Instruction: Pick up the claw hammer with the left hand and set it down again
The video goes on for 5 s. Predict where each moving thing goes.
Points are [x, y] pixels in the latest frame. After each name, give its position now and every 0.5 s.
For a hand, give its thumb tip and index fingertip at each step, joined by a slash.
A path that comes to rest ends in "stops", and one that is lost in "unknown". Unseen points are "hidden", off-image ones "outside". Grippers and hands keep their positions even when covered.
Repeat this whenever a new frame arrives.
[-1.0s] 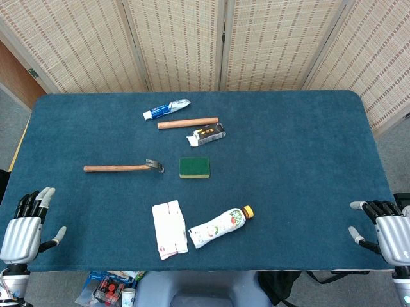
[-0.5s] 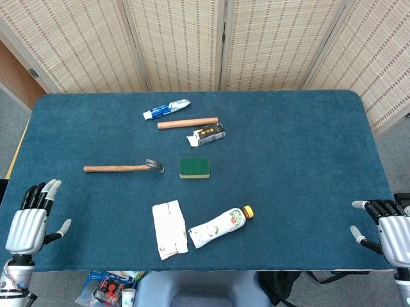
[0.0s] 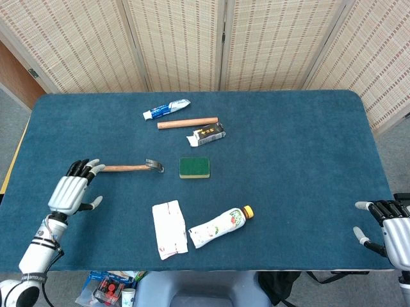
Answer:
claw hammer with wooden handle: [124, 168] [124, 168] [124, 168] [124, 168] [124, 168] [124, 169] [124, 168] [137, 162] [153, 162] stops
left robot hand: [101, 197]/[104, 166] [122, 184]/[127, 157] [130, 178]/[136, 158] [135, 176]/[138, 161] [135, 173]/[138, 162] [134, 171]/[137, 160] [139, 168]/[140, 157] [152, 165]/[155, 157] [168, 166]/[172, 157] [170, 166]/[174, 157] [168, 164]/[170, 156]
right robot hand: [355, 228]/[356, 205] [358, 229]/[359, 205] [363, 229]/[365, 206] stops

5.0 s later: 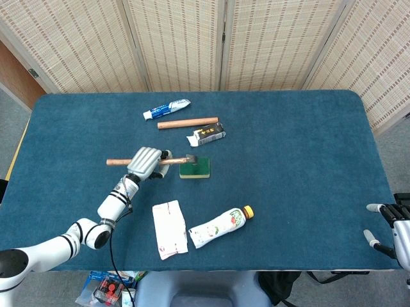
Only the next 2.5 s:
claw hammer with wooden handle: [152, 161] [154, 166] [135, 166] stops
left robot hand: [168, 164]/[170, 156] [168, 169]/[171, 161] [151, 169]/[152, 160] [140, 174]/[144, 152] [112, 182]/[105, 144] [77, 205]/[64, 166]
right robot hand: [365, 231]/[367, 207] [366, 231]/[368, 207] [364, 230]/[366, 207] [363, 231]/[365, 207] [361, 230]/[363, 206] [354, 229]/[354, 205]

